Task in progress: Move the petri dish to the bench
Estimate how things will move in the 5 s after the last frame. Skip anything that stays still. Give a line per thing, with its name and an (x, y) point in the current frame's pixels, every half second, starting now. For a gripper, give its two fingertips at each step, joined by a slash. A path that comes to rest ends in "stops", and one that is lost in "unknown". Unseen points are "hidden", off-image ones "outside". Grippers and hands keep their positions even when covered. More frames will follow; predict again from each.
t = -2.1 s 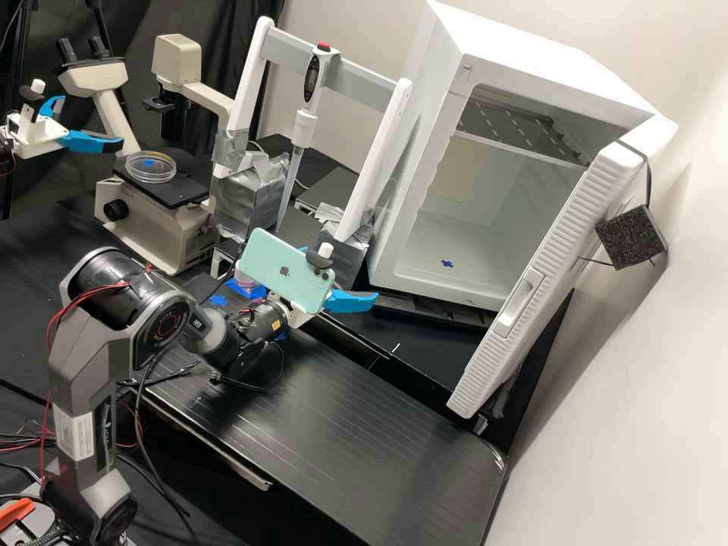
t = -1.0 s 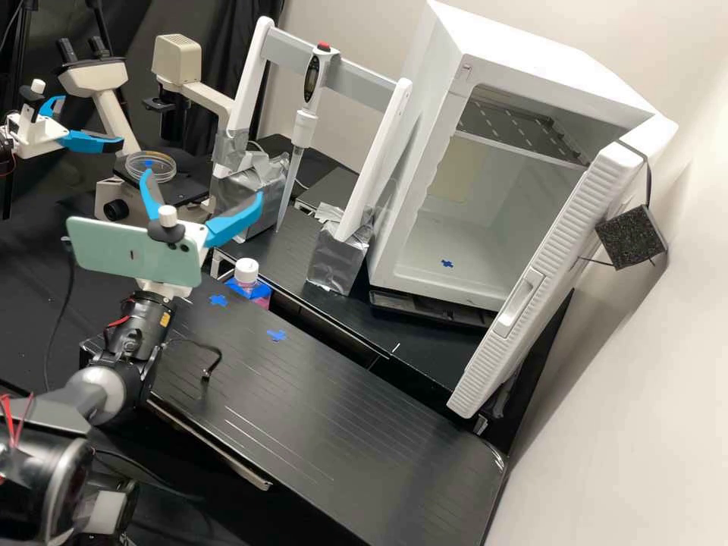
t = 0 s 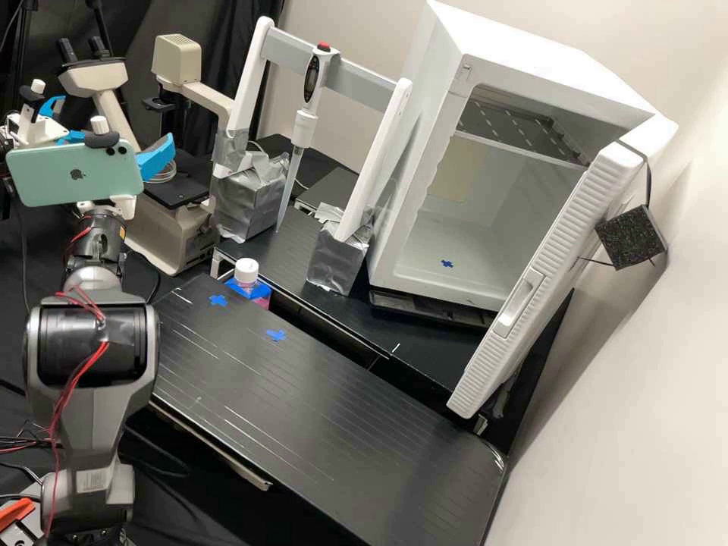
robot's right gripper: (172, 141)/(77, 142) (149, 132)/(60, 137) (179, 151)/(96, 140) (187, 153)/(106, 146) (194, 153)/(116, 143) (187, 156)/(110, 153) (170, 157)/(125, 156) (174, 159)/(129, 158) (169, 160)/(124, 158) (164, 160)/(119, 159) (181, 171)/(117, 167)

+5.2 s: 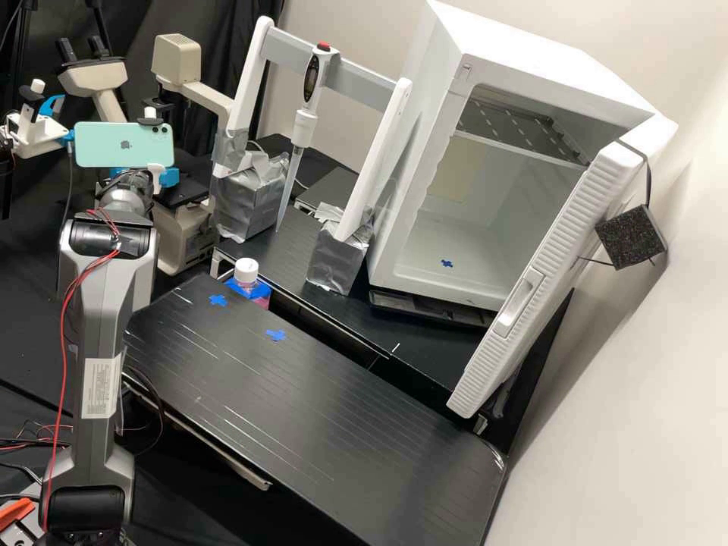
robot's right gripper: (176, 172)/(131, 168) (192, 179)/(115, 173) (202, 173)/(124, 164) (190, 156)/(110, 145) (192, 155)/(113, 146) (186, 151)/(108, 141) (186, 148)/(109, 139) (188, 153)/(111, 146) (197, 159)/(121, 153) (182, 156)/(138, 152) (183, 157)/(139, 153)

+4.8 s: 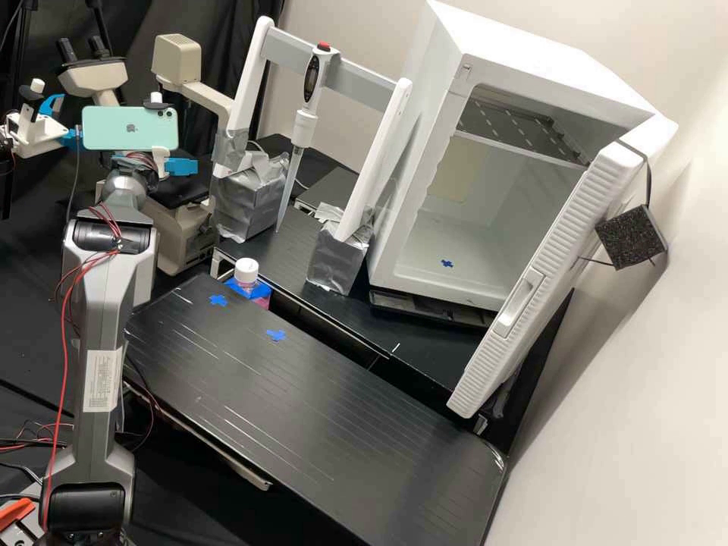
robot's right gripper: (183, 156)/(139, 152) (183, 157)/(139, 152) (185, 158)/(142, 153) (185, 162)/(141, 156) (184, 156)/(139, 146) (185, 152)/(139, 144) (185, 165)/(140, 158) (187, 162)/(142, 155) (178, 154)/(132, 149) (201, 166)/(124, 158) (200, 165)/(122, 158)

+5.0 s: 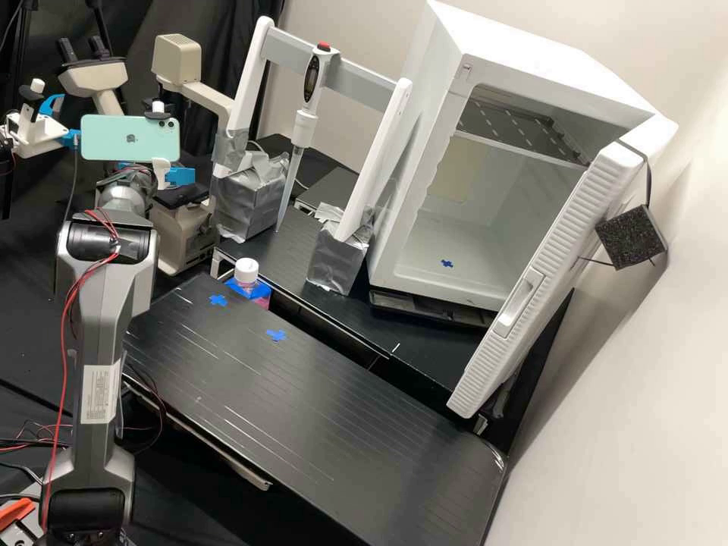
clear petri dish with blue mark: (150, 167) hidden hidden hidden hidden hidden hidden hidden (149, 158) (152, 181) (179, 220)
robot's right gripper: (200, 168)/(122, 160) (197, 145)/(117, 123) (197, 161)/(119, 148) (194, 169)/(117, 159) (178, 165)/(134, 159) (179, 166)/(135, 160) (182, 168)/(138, 161) (184, 170)/(139, 163) (184, 155)/(137, 148) (173, 176)/(124, 173) (206, 225)/(155, 218)

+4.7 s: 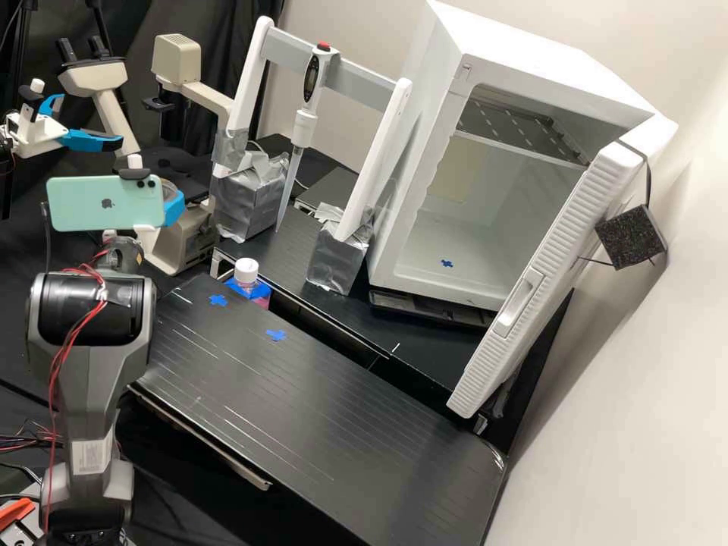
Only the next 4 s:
clear petri dish with blue mark: (154, 196) (197, 237) (252, 289) (270, 310) (279, 323) stops
robot's right gripper: (179, 195)/(128, 193) (226, 242)/(175, 233) (278, 288)/(229, 274) (309, 353)/(264, 333) (311, 357)/(267, 336) (302, 344)/(256, 325) (318, 352)/(239, 317) (303, 274)/(215, 241) (326, 292)/(250, 245)

